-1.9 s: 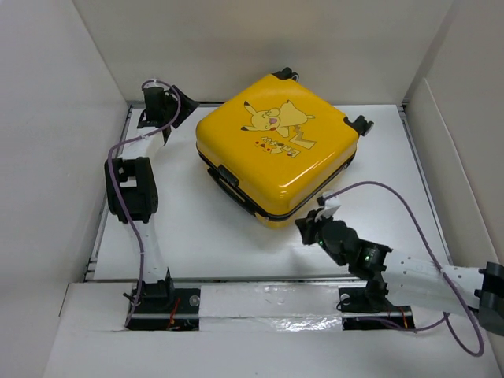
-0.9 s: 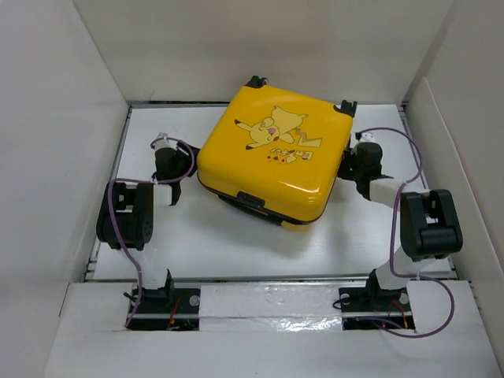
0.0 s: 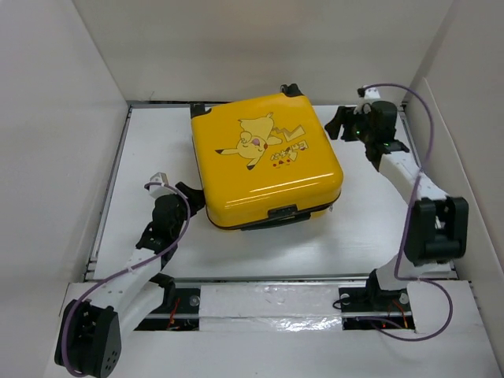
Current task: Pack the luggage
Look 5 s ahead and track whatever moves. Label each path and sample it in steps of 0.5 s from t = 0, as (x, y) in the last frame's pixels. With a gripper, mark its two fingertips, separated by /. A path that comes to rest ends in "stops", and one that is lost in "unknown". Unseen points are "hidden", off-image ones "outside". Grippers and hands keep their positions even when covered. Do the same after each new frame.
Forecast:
yellow Pikachu suitcase: (266, 161) (269, 160) (270, 160) (270, 160) (269, 159) (269, 159) (269, 159) (267, 158) (272, 162) (284, 168) (298, 172)
robot's left gripper: (191, 197)/(200, 191) (192, 175)/(201, 169) (192, 177)/(196, 174) (201, 193)/(201, 193) (207, 201)/(207, 201) (208, 202)/(208, 202) (208, 202)/(208, 202) (208, 200)/(208, 200) (207, 199)/(207, 199) (205, 201)/(205, 201) (242, 218)/(246, 217)
robot's right gripper: (324, 126)/(342, 125) (345, 178)/(345, 178) (334, 209)/(340, 208) (328, 207)/(334, 205) (323, 207)/(326, 206) (324, 208)/(328, 207) (325, 206)/(329, 205) (312, 209)/(312, 209) (246, 233)/(246, 233) (210, 234)/(210, 234) (277, 255)/(277, 255)

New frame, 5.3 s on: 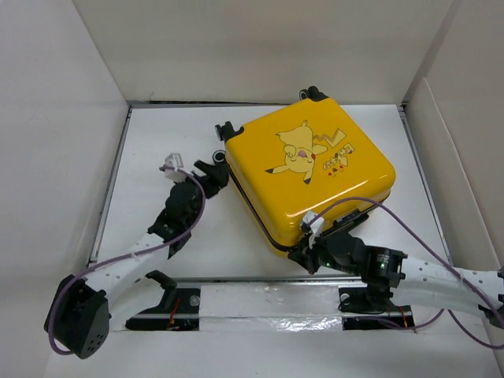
yellow Pikachu suitcase: (307, 173) (307, 173) (307, 173) (307, 173) (302, 170) (288, 161) (283, 147) (288, 144) (293, 144) stops
robot's left gripper: (213, 173)/(226, 165) (224, 130)/(238, 119) (230, 118)/(238, 111) (228, 121)/(238, 111) (230, 112)/(231, 111) (197, 124)/(198, 123) (212, 176)/(212, 176) (271, 200)/(271, 200) (289, 200)/(289, 200) (249, 190)/(262, 188) (200, 157)/(209, 146)
robot's right gripper: (288, 253)/(288, 253) (286, 253)/(286, 253) (286, 252)/(286, 252) (286, 252)/(286, 252) (288, 250)/(288, 250) (296, 238)/(296, 238) (292, 215)/(292, 215) (309, 217)/(309, 217) (304, 220)/(304, 220) (290, 213)/(290, 213) (289, 217)/(289, 217)

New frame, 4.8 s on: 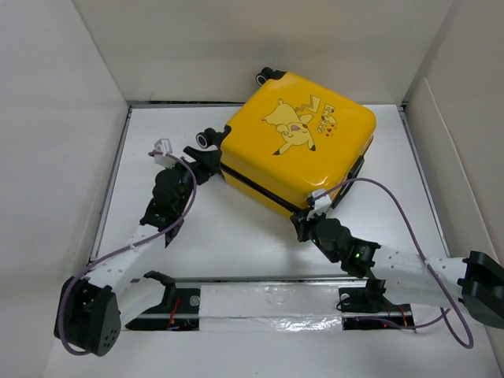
yellow Pikachu suitcase: (296, 145) (297, 145) (297, 145) (297, 145) (297, 145) (297, 145) (297, 145) (295, 145) (286, 145) stops
robot's left gripper: (206, 159)/(218, 151) (204, 156)/(212, 145) (203, 135)/(212, 124) (201, 128)/(211, 117) (196, 134)/(207, 122) (208, 134)/(218, 123) (212, 129)/(220, 117) (214, 125)/(219, 116) (192, 156)/(196, 152) (189, 167)/(192, 165) (198, 144)/(210, 132)
robot's right gripper: (290, 216)/(290, 216) (286, 219)/(286, 219) (285, 219)/(285, 219) (285, 219)/(285, 219) (285, 219)/(285, 219) (285, 219)/(285, 219) (285, 220)/(285, 220) (287, 220)/(287, 220) (302, 211)/(302, 211) (295, 214)/(295, 214) (294, 214)/(294, 214)

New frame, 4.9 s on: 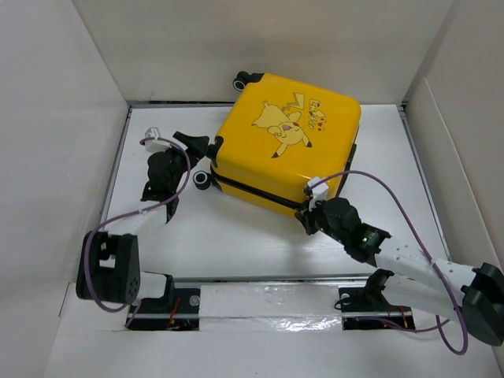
yellow Pikachu suitcase: (285, 145) (287, 144) (288, 144) (278, 153) (290, 157) (310, 163) (309, 162) (309, 160) (286, 153) (275, 149) (275, 148)
robot's left gripper: (192, 150)/(205, 138) (202, 140)/(209, 130) (202, 139)/(209, 130) (183, 150)/(192, 141) (204, 182)/(204, 182) (202, 160)/(213, 155) (222, 156)/(232, 153) (234, 166)/(245, 166) (245, 188)/(255, 191) (252, 195)/(262, 198) (247, 194)/(253, 197)
robot's right gripper: (294, 214)/(294, 214) (294, 214)/(294, 214) (290, 214)/(290, 214) (232, 211)/(232, 211) (265, 215)/(265, 215) (296, 229)/(307, 216) (338, 144)/(342, 142) (348, 126)/(369, 128) (300, 98)/(318, 94) (278, 89)/(295, 81) (322, 188)/(322, 188)

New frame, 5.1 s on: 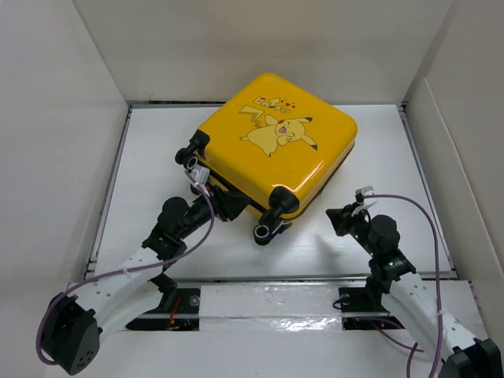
yellow Pikachu suitcase: (275, 148) (275, 148) (275, 148) (275, 148) (276, 148) (277, 143) (279, 143) (279, 145) (280, 145) (283, 146) (292, 146)
robot's left gripper: (244, 195)/(249, 197) (251, 215)/(266, 225) (256, 216)/(269, 227) (268, 211)/(278, 222) (284, 207)/(292, 215) (280, 199)/(289, 201) (202, 145)/(224, 137) (169, 143)/(198, 143) (175, 147)/(201, 152) (192, 139)/(198, 141) (201, 145)/(210, 148)
robot's right gripper: (325, 209)/(326, 209) (318, 204)/(326, 201) (317, 193)/(323, 189) (317, 190)/(317, 190) (295, 220)/(295, 220) (273, 219)/(273, 219) (274, 218)/(274, 218) (271, 221)/(271, 221) (273, 222)/(273, 222) (274, 221)/(274, 221) (290, 213)/(290, 213)

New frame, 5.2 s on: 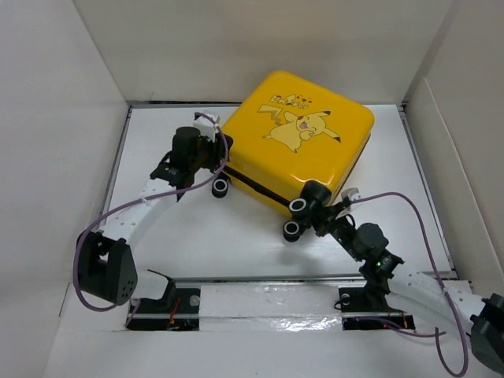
yellow Pikachu suitcase: (295, 146) (301, 143) (313, 141) (308, 140) (304, 140) (303, 139) (303, 139) (304, 140) (304, 137) (307, 135) (311, 134)
robot's left gripper: (213, 151)/(222, 153) (217, 157)/(224, 158) (254, 194)/(254, 194) (243, 193)/(257, 200) (215, 186)/(237, 185) (226, 178)/(249, 177) (237, 175)/(251, 175) (238, 178)/(252, 178) (243, 182)/(249, 182) (244, 182)/(246, 182) (261, 185)/(262, 185)
robot's right gripper: (303, 207)/(303, 207) (316, 202)/(322, 201) (341, 189)/(362, 189) (336, 197)/(346, 194) (350, 189)/(350, 189) (330, 213)/(342, 211) (337, 201)/(349, 201) (337, 200)/(349, 200) (339, 194)/(353, 193) (347, 187)/(350, 187) (307, 194)/(307, 194)

